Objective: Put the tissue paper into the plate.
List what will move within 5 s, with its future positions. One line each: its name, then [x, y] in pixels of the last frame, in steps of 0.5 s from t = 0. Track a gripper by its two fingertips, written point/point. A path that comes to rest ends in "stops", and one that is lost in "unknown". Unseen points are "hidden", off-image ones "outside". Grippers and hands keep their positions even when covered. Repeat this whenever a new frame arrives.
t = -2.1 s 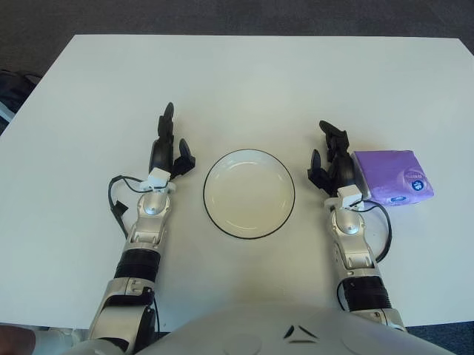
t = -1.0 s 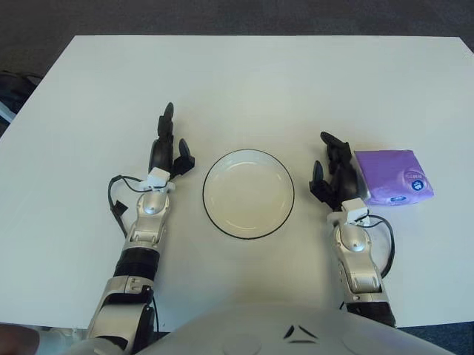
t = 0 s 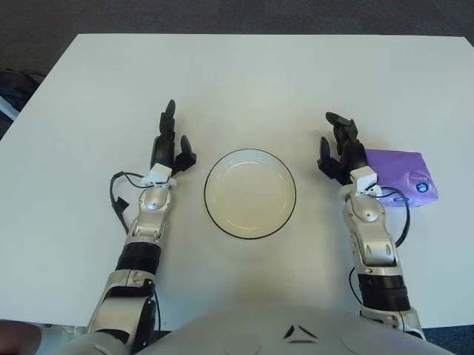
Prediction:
left gripper: [184, 136]/[172, 101] [184, 135]/[173, 100] [185, 134]/[173, 98] [186, 133]/[174, 98] [187, 132]/[175, 98] [189, 131]/[178, 97] stops
right gripper: [323, 138]/[327, 114] [333, 122]/[339, 95] [353, 105]/[367, 67] [371, 90]/[391, 39] [416, 75]/[435, 18] [415, 78]/[432, 22] [414, 78]/[431, 22] [412, 79]/[430, 24] [408, 90]/[421, 35] [406, 166]/[383, 106] [410, 207]/[366, 143]

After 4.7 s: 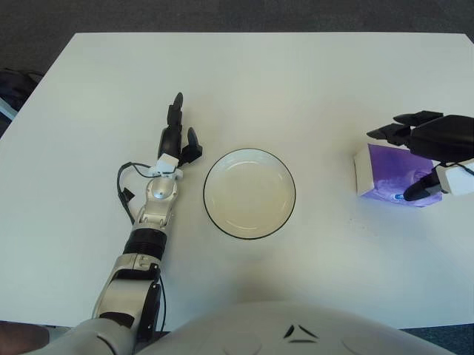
right gripper: [404, 197]/[368, 134] [414, 214]/[365, 149] [414, 219]/[363, 153] [412, 223]/[361, 157] [411, 198]/[373, 125] [408, 177]/[383, 100] [402, 183]/[381, 107] [395, 196]/[373, 124] [390, 206]/[366, 138] [388, 210]/[360, 145] [389, 204]/[364, 140]

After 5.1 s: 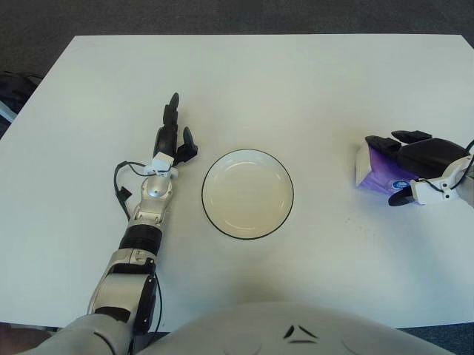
purple tissue pack: [396, 169] [396, 168] [396, 169] [395, 168] [393, 167] [391, 164] [387, 160] stops
left gripper: [187, 128]/[176, 93] [185, 128]/[176, 93] [183, 126]/[173, 92] [181, 126]/[170, 93] [178, 126]/[167, 93] stops
right gripper: [390, 203]/[366, 138] [398, 191]/[384, 128] [401, 187]/[393, 126] [394, 190]/[394, 132] [387, 189]/[391, 134] [384, 186]/[388, 132] [379, 180]/[384, 127] [379, 179]/[379, 126] [380, 180]/[375, 129] [382, 181]/[378, 135] [381, 181]/[380, 136]

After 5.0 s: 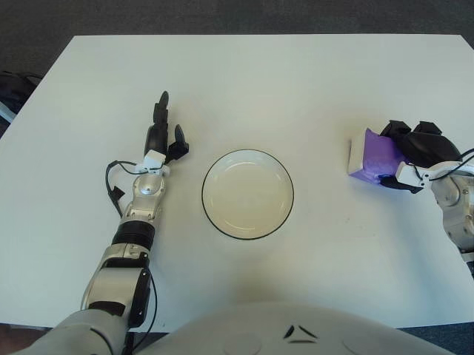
purple tissue pack: [387, 159] [386, 159] [385, 157] [378, 135] [367, 109] [341, 98] [301, 109] [264, 137] [253, 164] [246, 175] [241, 181]
right gripper: [381, 181]/[380, 136] [379, 181]/[382, 137] [378, 178]/[382, 135] [369, 158]/[376, 111] [358, 135]/[370, 81] [332, 128]/[344, 69] [296, 139]/[300, 78] [271, 168]/[258, 104] [268, 190]/[240, 130] [266, 200]/[232, 142] [263, 204]/[226, 146]

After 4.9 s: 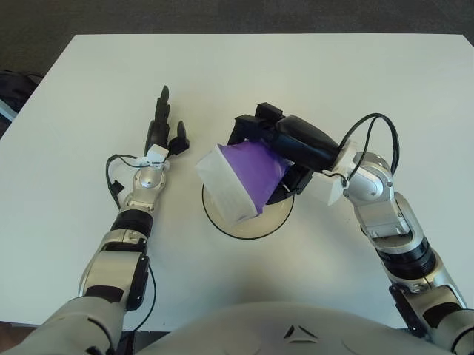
purple tissue pack: [242, 180] [237, 181] [231, 182] [228, 182] [228, 182] [231, 184] [234, 187] [238, 189] [241, 189] [245, 189] [246, 189]
right gripper: [264, 203]/[227, 146] [259, 205]/[223, 145] [255, 207]/[218, 144] [253, 208]/[215, 143] [253, 208]/[215, 143] [257, 208]/[215, 146] [262, 208]/[215, 150] [270, 203]/[220, 147] [281, 194]/[227, 139] [292, 185]/[233, 132] [286, 168]/[236, 102]

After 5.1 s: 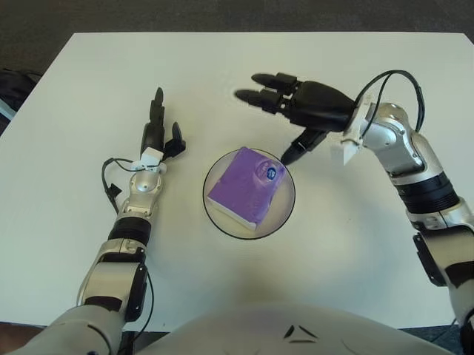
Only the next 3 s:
right gripper: [283, 163]/[236, 93] [278, 109]/[275, 30] [307, 83]/[320, 30] [311, 104]/[320, 64] [313, 125]/[319, 96] [313, 133]/[320, 107] [313, 138]/[320, 110]

